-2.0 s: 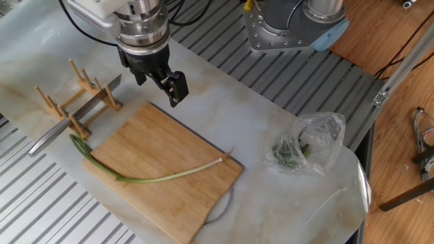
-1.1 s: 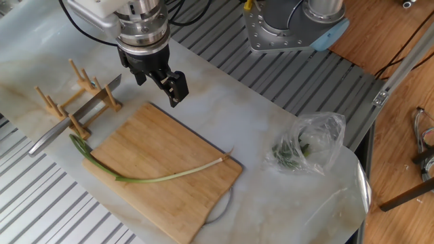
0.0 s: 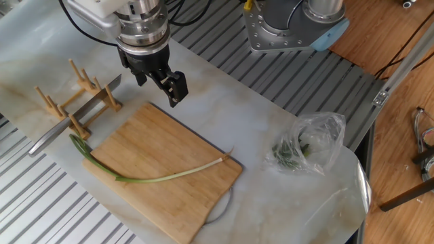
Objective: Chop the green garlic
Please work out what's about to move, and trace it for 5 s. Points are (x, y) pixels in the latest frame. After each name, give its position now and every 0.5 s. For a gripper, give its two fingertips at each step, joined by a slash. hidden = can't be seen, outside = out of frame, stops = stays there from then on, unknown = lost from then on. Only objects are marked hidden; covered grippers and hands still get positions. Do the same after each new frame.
gripper: (163, 97)/(157, 93) (162, 95)/(162, 95) (158, 94)/(157, 94) (145, 90)/(144, 90) (133, 92)/(132, 92) (124, 99)/(124, 99) (122, 106)/(121, 106) (119, 107)/(118, 107) (118, 105)/(117, 105) (121, 104)/(121, 104) (120, 104)/(116, 102)

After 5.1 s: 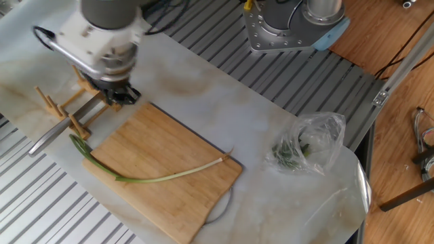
gripper: (115, 103)/(109, 99) (99, 97)/(90, 91) (95, 102)/(86, 96) (95, 105)/(86, 98) (95, 103)/(89, 98) (94, 106)/(87, 101) (93, 106)/(86, 101) (93, 105)/(87, 101) (94, 107)/(88, 102) (93, 109)/(88, 105) (92, 111)/(87, 107)

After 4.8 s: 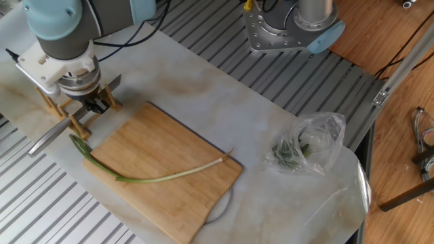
steel cleaver knife: (77, 115) (77, 115) (77, 115) (79, 114) (80, 113) (81, 112) (80, 111) (78, 106) (75, 96) (85, 91) (102, 94)
gripper: (93, 110)/(88, 106) (90, 111)/(86, 107) (90, 113)/(85, 109) (91, 112)/(87, 108) (93, 111)/(89, 108) (94, 109)/(90, 106) (91, 107)/(91, 106) (91, 104)/(90, 104) (86, 93)/(86, 92) (89, 83)/(89, 83) (108, 83)/(108, 83)

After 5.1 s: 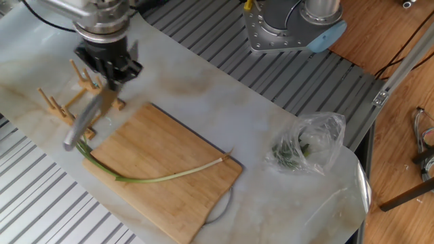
steel cleaver knife: (106, 96) (126, 109) (138, 125) (158, 131) (163, 125) (167, 120) (172, 126) (191, 140) (205, 149) (197, 148) (204, 151)
gripper: (115, 86)/(115, 86) (133, 99)/(132, 98) (143, 114)/(142, 114) (164, 122)/(163, 122) (165, 115)/(164, 115) (167, 113)/(167, 113) (171, 119)/(170, 119) (191, 134)/(190, 134) (203, 142)/(203, 143) (195, 143)/(195, 143) (204, 145)/(204, 145)

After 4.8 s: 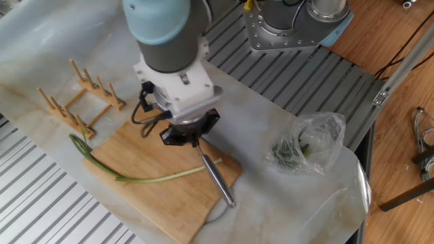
steel cleaver knife: (199, 149) (211, 153) (217, 159) (221, 163) (224, 164) (227, 165) stops
gripper: (198, 143)/(197, 143) (210, 146)/(209, 147) (218, 150)/(217, 150) (218, 154)/(218, 154) (221, 155)/(220, 155) stops

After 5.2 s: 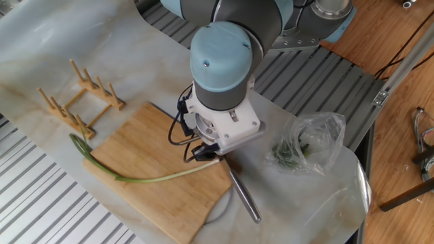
steel cleaver knife: (228, 166) (228, 167) (228, 167) (226, 167) (224, 166) (225, 167) (230, 169) (234, 171) (240, 171) (244, 165) (237, 155)
green garlic stalk: (140, 178) (139, 178) (139, 178) (137, 178) (135, 179) (133, 179) (131, 179) stops
gripper: (222, 156)/(222, 156) (222, 157)/(222, 157) (222, 157)/(222, 158) (221, 157)/(220, 157) (219, 158)/(218, 159) (216, 155)/(216, 155) (219, 158)/(219, 158) (226, 161)/(226, 161) (242, 160)/(242, 160) (249, 157)/(248, 158) (240, 148)/(240, 148)

